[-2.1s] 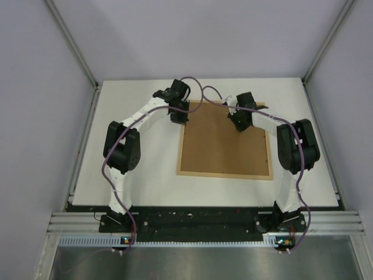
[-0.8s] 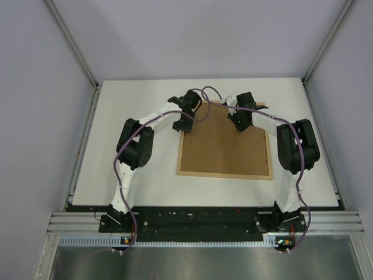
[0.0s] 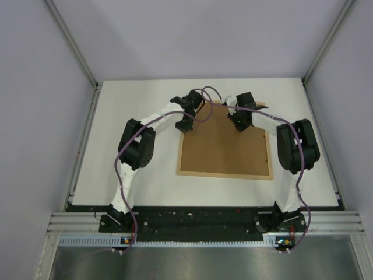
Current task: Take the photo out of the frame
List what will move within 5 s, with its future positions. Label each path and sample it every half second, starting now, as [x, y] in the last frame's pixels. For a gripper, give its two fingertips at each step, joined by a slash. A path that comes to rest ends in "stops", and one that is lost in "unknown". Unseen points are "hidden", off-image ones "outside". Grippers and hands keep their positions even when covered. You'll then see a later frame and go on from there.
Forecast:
wooden picture frame: [225, 138] [225, 138] [225, 138] [228, 138] [230, 138] [230, 138] [236, 143] [241, 148] [244, 152] stops
small clear screwdriver: [235, 121] [235, 122] [233, 123] [228, 109] [222, 103] [215, 108] [218, 115] [220, 121] [224, 124] [219, 128] [221, 135]
robot's left gripper: [183, 131]/[183, 131] [180, 130]/[182, 131] [174, 122]/[179, 122] [181, 122]/[184, 122] [184, 120]/[187, 119] [188, 121]/[191, 120] [194, 125]/[196, 124] [197, 133]/[198, 133] [194, 138]/[200, 137] [199, 128]/[205, 126] [207, 128]/[211, 126]
robot's right gripper: [237, 129]/[239, 128] [237, 129]/[239, 128] [235, 131]/[236, 130] [229, 117]/[231, 116] [223, 112]/[224, 111] [217, 117]/[218, 116] [218, 120]/[218, 119] [225, 128]/[225, 126] [228, 133]/[229, 131] [224, 140]/[224, 139] [224, 147]/[224, 146]

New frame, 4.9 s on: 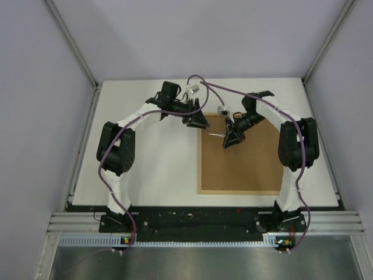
small clear screwdriver: [221, 135] [220, 135] [220, 134] [220, 132] [221, 130] [222, 127] stops
robot's left gripper: [206, 127]/[210, 125] [217, 130]/[219, 129] [215, 131]/[219, 131] [216, 132]/[217, 132] [218, 132]/[218, 132] [216, 126]/[216, 126] stops
robot's right gripper: [224, 147]/[224, 146] [224, 147]/[223, 146] [224, 147]/[224, 146] [224, 144]/[224, 143] [225, 143]/[223, 135] [233, 130]/[232, 123] [230, 130]/[229, 125] [226, 131]/[225, 127] [225, 126]/[224, 123] [222, 127]/[221, 126] [221, 128]/[221, 126]

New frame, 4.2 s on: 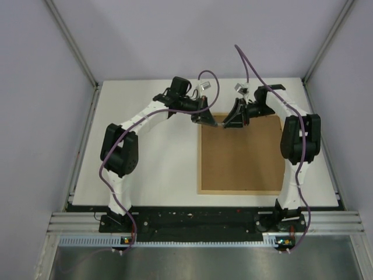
small clear screwdriver: [224, 124] [224, 125] [224, 125] [224, 125] [224, 126] [221, 128] [218, 129] [215, 126] stops
robot's left gripper: [217, 125]/[217, 125] [217, 126]/[217, 126] [217, 126]/[217, 126] [217, 125]/[217, 125] [216, 125]/[218, 124] [194, 118]/[200, 116] [188, 126]/[196, 124] [188, 132]/[194, 130] [191, 128]/[195, 127] [196, 127]/[200, 126] [197, 127]/[200, 126]
robot's right gripper: [222, 127]/[221, 125] [221, 127]/[221, 126] [221, 129]/[220, 127] [220, 129]/[220, 127] [220, 129]/[220, 128] [225, 132]/[225, 131] [218, 128]/[219, 127] [214, 127]/[215, 126] stops

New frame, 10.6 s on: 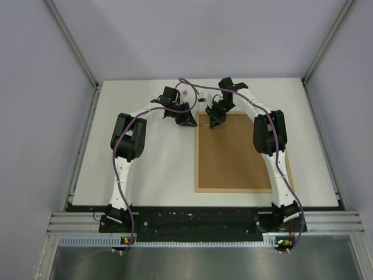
small clear screwdriver: [210, 125] [210, 124] [210, 124] [210, 123] [209, 123] [208, 122] [208, 128] [210, 141] [213, 142] stops
robot's left gripper: [196, 125]/[197, 125] [196, 125]/[197, 125] [196, 125]/[197, 125] [194, 125]/[196, 124] [194, 125]/[196, 124] [194, 125]/[196, 124] [195, 125]/[196, 124] [197, 126]/[198, 126] [197, 128]/[202, 126] [189, 119]/[197, 117] [191, 116]/[200, 114]
robot's right gripper: [210, 128]/[210, 127] [209, 128]/[209, 127] [209, 128]/[209, 127] [206, 127]/[206, 126] [206, 128]/[206, 127] [203, 129]/[204, 128] [194, 124]/[195, 123] [194, 125]/[195, 125] [193, 122]/[198, 114] [210, 142]/[217, 134] [212, 140]/[218, 136]

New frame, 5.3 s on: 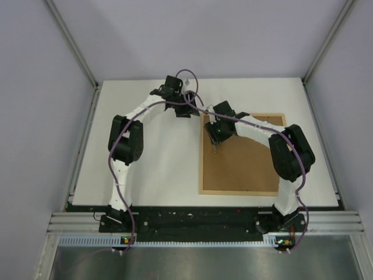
small clear screwdriver: [214, 143] [215, 142] [247, 121] [257, 120] [257, 121] [256, 121] [256, 122] [267, 125] [279, 132] [275, 143] [273, 150]
robot's left gripper: [190, 117]/[199, 115] [191, 118]/[199, 116] [197, 121]/[207, 120] [197, 124]/[207, 125] [197, 126]/[206, 127] [200, 125]/[204, 126] [201, 124]/[201, 124] [188, 120]/[204, 121] [191, 100]/[205, 102] [195, 102]/[209, 105] [197, 102]/[211, 106]
robot's right gripper: [212, 143]/[219, 139] [214, 142]/[215, 142] [247, 119]/[247, 119] [256, 123]/[257, 123] [256, 120]/[257, 120] [256, 122]/[256, 122] [255, 122]/[255, 122] [261, 122]/[261, 122] [283, 135]/[283, 135] [276, 146]/[276, 146] [271, 149]/[282, 148]

